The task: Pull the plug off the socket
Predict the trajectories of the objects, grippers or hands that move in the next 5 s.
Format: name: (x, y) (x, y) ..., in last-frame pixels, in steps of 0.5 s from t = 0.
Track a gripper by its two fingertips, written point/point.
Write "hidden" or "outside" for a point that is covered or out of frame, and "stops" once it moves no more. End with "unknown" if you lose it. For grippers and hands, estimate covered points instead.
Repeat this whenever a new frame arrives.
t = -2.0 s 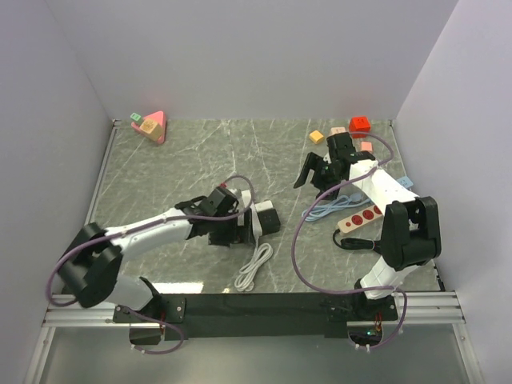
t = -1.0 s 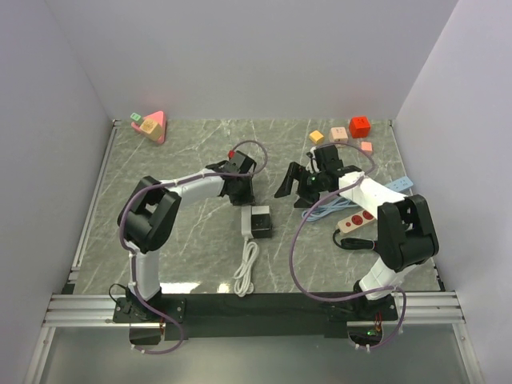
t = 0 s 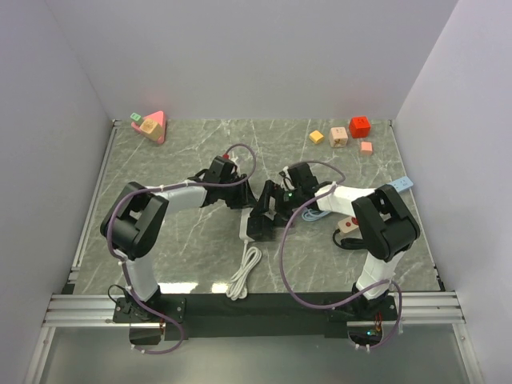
white power strip: (246, 217) (246, 217) (238, 216) (234, 216) (237, 208) (237, 207) (238, 207) (241, 206) (242, 204) (242, 203) (235, 206)
white plug adapter: (261, 214) (266, 214) hidden (318, 142) (318, 133) stops
black cube adapter: (259, 228) (259, 228) (249, 226) (246, 226) (248, 218) (249, 216) (250, 216) (252, 214) (253, 213) (252, 212) (288, 181)
small yellow plug: (316, 137) (316, 137) (316, 137) (315, 134) (318, 119) stops
robot's left gripper: (252, 206)/(258, 204) (249, 206)/(256, 205) (238, 207)/(244, 204) (235, 206)/(241, 204) (236, 199)/(243, 196) (237, 197)/(244, 195) (237, 199)/(244, 196) (244, 195)/(250, 193) (243, 198)/(256, 192) (249, 206)/(256, 202) (238, 210)/(245, 207)
robot's right gripper: (251, 214)/(267, 224) (256, 213)/(266, 219) (294, 188)/(304, 197) (312, 139)/(318, 151) (325, 112)/(330, 133) (275, 178)/(293, 190) (248, 212)/(267, 218) (238, 217)/(251, 222) (239, 215)/(252, 219) (239, 214)/(251, 218) (279, 181)/(289, 189)

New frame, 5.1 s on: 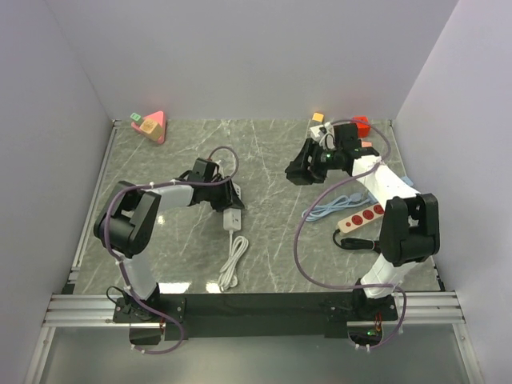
white power strip: (233, 206) (238, 198) (246, 197) (250, 196) (251, 191) (310, 193) (376, 199) (383, 208) stops
black cube adapter: (298, 173) (353, 203) (341, 195) (321, 179) stops
robot's left gripper: (237, 209)/(244, 207) (243, 200)/(249, 198) (252, 201)/(258, 198) (257, 199)/(262, 196) (261, 194)/(265, 191) (229, 181)/(242, 168) (213, 195)/(227, 180) (211, 196)/(226, 182) (210, 200)/(224, 185) (203, 196)/(217, 181) (201, 197)/(214, 180)
robot's right gripper: (286, 172)/(297, 179) (343, 197)/(355, 214) (348, 183)/(366, 203) (262, 199)/(286, 203) (240, 207)/(257, 207) (268, 206)/(281, 209) (361, 197)/(371, 209) (361, 185)/(378, 206) (312, 175)/(337, 178) (303, 164)/(325, 160) (308, 178)/(324, 174)

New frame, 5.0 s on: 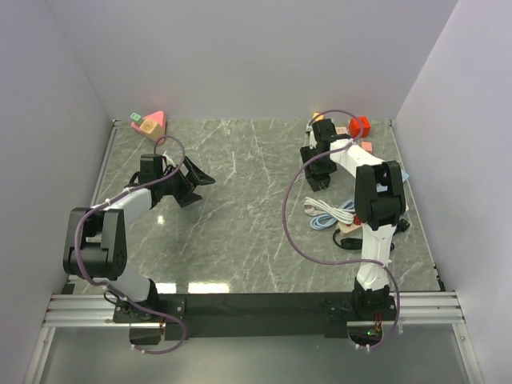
black cube adapter: (318, 178) (318, 132) (332, 123) (338, 121) stops
pink triangular socket: (153, 126) (153, 126) (153, 126) (153, 126) (155, 126) (158, 126) (176, 149) (227, 204) (240, 218) stops
tan cube adapter: (150, 129) (150, 129) (150, 129) (150, 129) (152, 130) (155, 131) (170, 156) (217, 210) (229, 223) stops
pale pink cube adapter: (339, 137) (339, 137) (345, 138) (353, 139) stops
robot's left gripper: (201, 197)/(214, 181) (196, 185)/(208, 169) (182, 172)/(193, 154) (153, 152)/(167, 133) (135, 137)/(150, 119) (152, 140)/(162, 122) (170, 164)/(183, 152) (224, 227)/(240, 224) (211, 199)/(235, 189) (168, 210)/(187, 191) (171, 218)/(189, 200)
robot's right gripper: (309, 178)/(324, 175) (309, 127)/(325, 130) (336, 115)/(344, 128) (337, 102)/(348, 121) (295, 124)/(317, 135) (295, 144)/(318, 153) (293, 148)/(315, 156) (287, 167)/(309, 174) (269, 178)/(293, 181) (217, 213)/(243, 205) (225, 228)/(240, 223)

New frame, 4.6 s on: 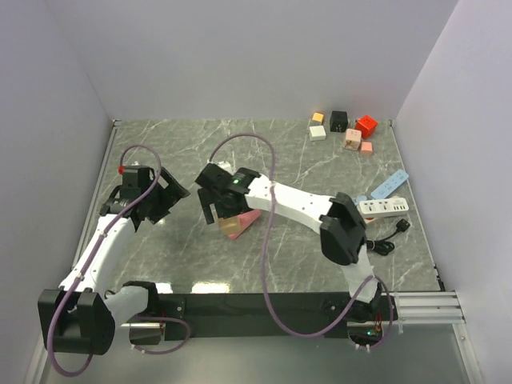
pink triangular socket: (240, 218) (238, 218) (224, 220) (219, 219) (222, 213) (223, 208) (224, 206) (231, 208) (239, 211) (243, 213) (244, 213)
tan cube adapter: (229, 223) (231, 225) (229, 218) (228, 215) (265, 190) (323, 179) (333, 164) hidden hidden (334, 140) (334, 140)
small green plug: hidden hidden hidden (220, 196) (223, 191) (225, 187) (228, 186) (236, 188) (245, 193) (258, 190) (276, 171)
robot's left gripper: (169, 211)/(188, 192) (175, 219)/(193, 202) (202, 216)/(218, 202) (216, 216)/(221, 210) (221, 210)/(227, 204) (217, 205)/(223, 201) (218, 203)/(224, 199) (222, 205)/(228, 201) (236, 208)/(242, 205) stops
robot's right gripper: (214, 220)/(240, 211) (225, 229)/(242, 223) (219, 211)/(233, 212) (216, 216)/(231, 218) (230, 210)/(243, 213) (320, 167)/(333, 177) (329, 156)/(338, 169) (333, 128)/(343, 149) (263, 174)/(283, 180) (239, 200)/(251, 202) (285, 164)/(290, 167)

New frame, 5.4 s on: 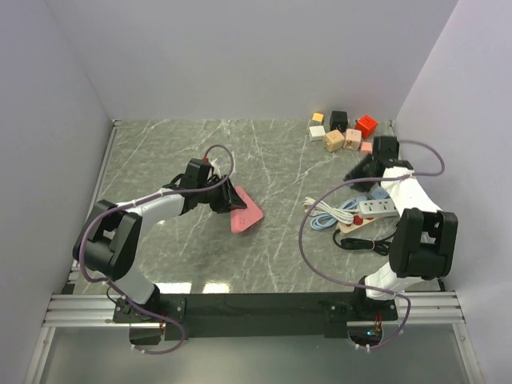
pink triangular socket: (245, 212) (248, 208) (255, 208) (264, 202) (274, 194) (294, 189) (333, 190) (363, 193) (364, 185) (361, 184) (359, 183)
small green plug: hidden (346, 166) (337, 134) (329, 130) stops
robot's left gripper: (240, 209)/(246, 206) (244, 205)/(250, 202) (251, 208)/(256, 204) (263, 199)/(267, 194) (273, 192)/(275, 186) (282, 191)/(283, 184) (236, 203)/(247, 184) (220, 216)/(237, 201) (214, 200)/(233, 189) (208, 186)/(229, 179) (204, 178)/(226, 173)
robot's right gripper: (345, 180)/(350, 185) (341, 162)/(344, 168) (338, 112)/(341, 132) (310, 162)/(322, 179) (290, 192)/(296, 211) (286, 186)/(286, 193) (359, 178)/(361, 186) (364, 184)/(373, 204) (355, 185)/(373, 205) (349, 210)/(371, 223) (346, 225)/(367, 236)

